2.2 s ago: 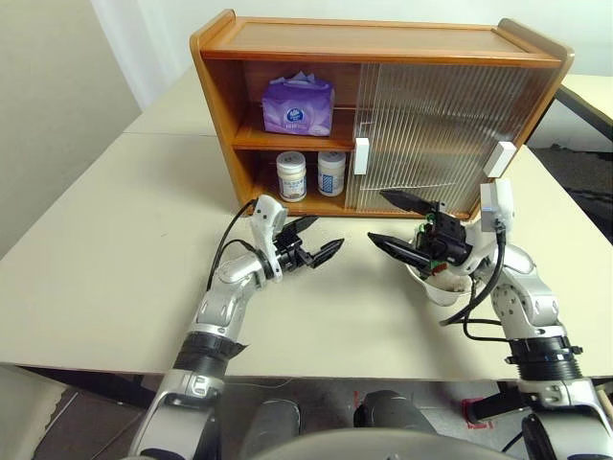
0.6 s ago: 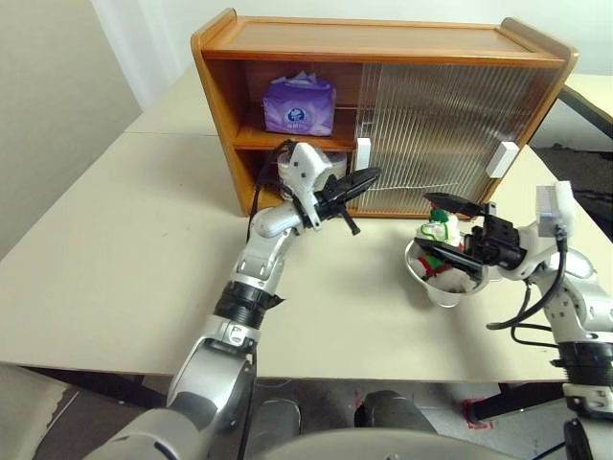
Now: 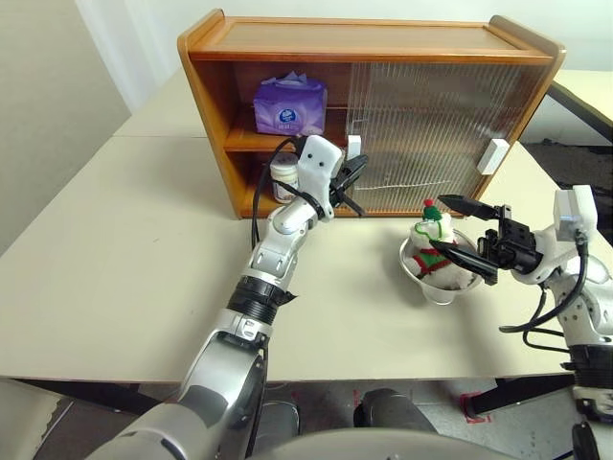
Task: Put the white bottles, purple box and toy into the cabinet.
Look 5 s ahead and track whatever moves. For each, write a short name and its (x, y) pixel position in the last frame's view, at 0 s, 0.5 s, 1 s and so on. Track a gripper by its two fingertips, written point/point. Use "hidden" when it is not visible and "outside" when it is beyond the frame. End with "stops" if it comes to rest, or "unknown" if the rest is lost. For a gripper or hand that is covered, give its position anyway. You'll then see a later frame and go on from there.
ribbed glass sliding door: (420, 138) (409, 137) (373, 137) (321, 136) (291, 136) (300, 136) (304, 135) (305, 135) (304, 135) stops
ribbed glass sliding door: (432, 139) (421, 137) (413, 136) (423, 137) (431, 138) (443, 140) (448, 140) (449, 140) (448, 140) (447, 139) (441, 138)
white plush toy in green sweater: (441, 253) (433, 249) (427, 245) (434, 249) (439, 252) (446, 256) stops
steel bowl: (442, 264) (435, 260) (430, 256) (436, 259) (440, 262) (447, 266) (450, 269) (451, 269) (450, 269) stops
left gripper: (366, 155)/(369, 159) (357, 154)/(360, 158) (322, 154)/(325, 158) (275, 149)/(278, 154) (247, 153)/(254, 162) (254, 181)/(281, 210) (232, 190)/(258, 224) (245, 205)/(269, 244) (255, 207)/(278, 249) (256, 174)/(279, 216) (262, 190)/(285, 230)
right gripper: (438, 197)/(429, 241) (437, 195)/(428, 240) (437, 195)/(429, 238) (433, 190)/(425, 233) (431, 188)/(424, 231) (434, 190)/(428, 225) (483, 167)/(479, 176) (518, 161)/(515, 164) (514, 163)/(511, 166) (518, 155)/(515, 159) (511, 159)/(508, 162)

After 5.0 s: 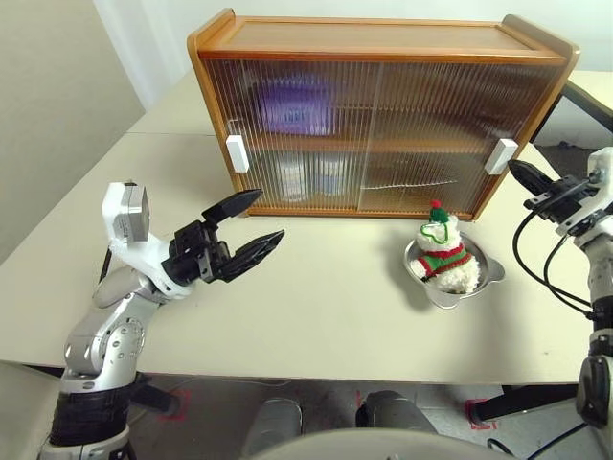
ribbed glass sliding door: (441, 138) (439, 138) (438, 138) (429, 138) (405, 138) (379, 137) (358, 137) (337, 137) (319, 137) (313, 137) (319, 137)
left gripper: (262, 190)/(285, 230) (268, 198)/(289, 238) (271, 203)/(289, 244) (270, 206)/(289, 248) (270, 209)/(289, 250) (270, 213)/(288, 254) (271, 216)/(288, 256) (271, 216)/(288, 256) (270, 215)/(288, 255) (270, 215)/(289, 254) (275, 216)/(293, 255)
right gripper: (511, 159)/(508, 162) (516, 157)/(514, 160) (513, 158)/(511, 161) (497, 159)/(495, 163) (474, 159)/(471, 163) (447, 160)/(444, 164) (427, 154)/(424, 158) (408, 149)/(405, 154) (391, 148)/(388, 152) (396, 153)/(391, 161) (444, 181)/(434, 202)

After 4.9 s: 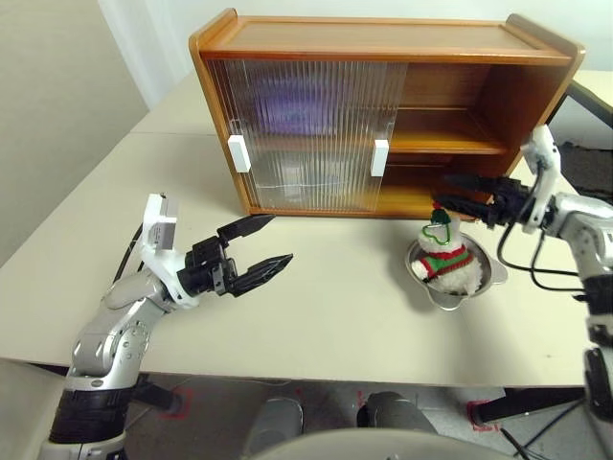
ribbed glass sliding door: (301, 136) (300, 137) (300, 136) (298, 136) (296, 136) (295, 136) (295, 136) (294, 136) (293, 136) (285, 136) (281, 136)
ribbed glass sliding door: (319, 137) (317, 137) (318, 137) (317, 137) (315, 137) (314, 137) (313, 137) (313, 137) (313, 136) (303, 136) (299, 136)
white plush toy in green sweater: (447, 257) (446, 255) (447, 256) (445, 256) (442, 257) (442, 254) (451, 215) (456, 156) (461, 113) (449, 107) (443, 106)
steel bowl: (449, 268) (447, 266) (448, 267) (447, 267) (446, 266) (444, 264) (443, 263) (443, 263) (443, 263) (434, 256) (430, 255)
right gripper: (442, 177)/(432, 197) (455, 195)/(443, 221) (465, 226)/(453, 250) (461, 239)/(449, 259) (440, 237)/(428, 252) (440, 237)/(433, 246) (454, 203)/(449, 208) (463, 145)/(458, 150) (469, 101)/(465, 105) (456, 97)/(452, 100) (450, 98)/(446, 101)

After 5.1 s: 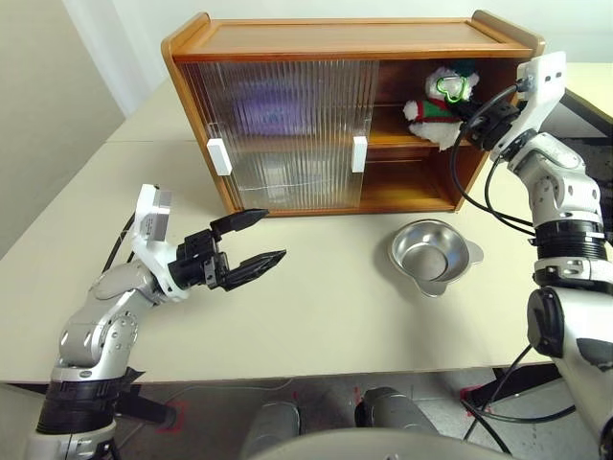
white plush toy in green sweater: (443, 106) (437, 109) (432, 108) (428, 103) (427, 103) (426, 98) stops
right gripper: (449, 98)/(445, 102) (444, 103)/(440, 107) (438, 103)/(434, 107) (434, 97)/(430, 102) (434, 97)/(429, 102) (446, 94)/(417, 105) (458, 101)/(422, 115) (472, 120)/(442, 138) (489, 171)/(466, 180) (482, 214)/(474, 217) (481, 239)/(477, 240)

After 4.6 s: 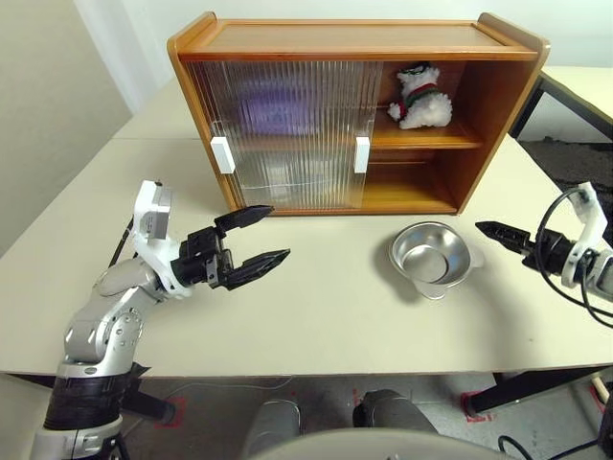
steel bowl: (431, 257) (431, 257) (429, 256) (422, 250) (419, 232) (416, 213) (418, 196) (425, 185) (411, 182) (409, 179) (407, 178)
left gripper: (274, 207)/(291, 249) (274, 201)/(291, 243) (267, 195)/(286, 236) (257, 188)/(278, 228) (256, 187)/(277, 226) stops
right gripper: (480, 222)/(475, 224) (480, 241)/(476, 241) (474, 247)/(472, 248) (471, 238)/(469, 240) (469, 219)/(467, 221) (467, 199)/(466, 201) (470, 184)/(468, 188) (473, 178)/(471, 187) (456, 177)/(451, 185) (451, 177)/(446, 184) (449, 179)/(445, 189)

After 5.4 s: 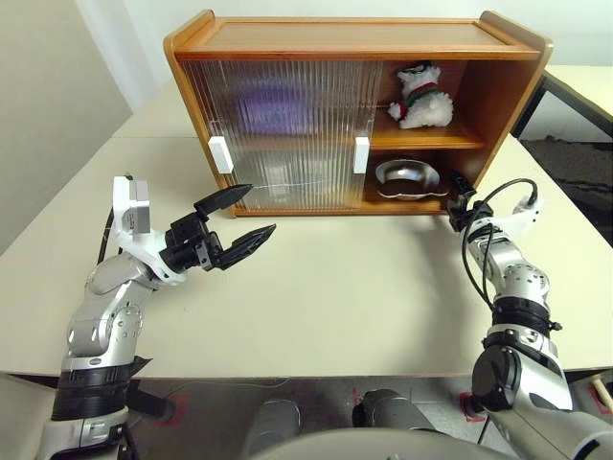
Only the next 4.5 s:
ribbed glass sliding door: (283, 135) (283, 135) (283, 135) (283, 136) (279, 137) (281, 136) (285, 135) (289, 134) stops
ribbed glass sliding door: (301, 136) (302, 136) (301, 136) (301, 136) (297, 137) (298, 136) (303, 135) (316, 134) (348, 130) (388, 134)
steel bowl: (408, 179) (406, 179) (397, 175) (396, 174) (393, 174) (394, 175) (398, 175) stops
right gripper: (452, 172)/(448, 192) (443, 172)/(438, 191) (431, 165)/(425, 188) (421, 179)/(414, 199) (395, 221)/(389, 230) (348, 184)/(345, 187) (329, 160)/(327, 163) (356, 150)/(354, 153) (388, 145)/(385, 148) (430, 137)/(427, 141)

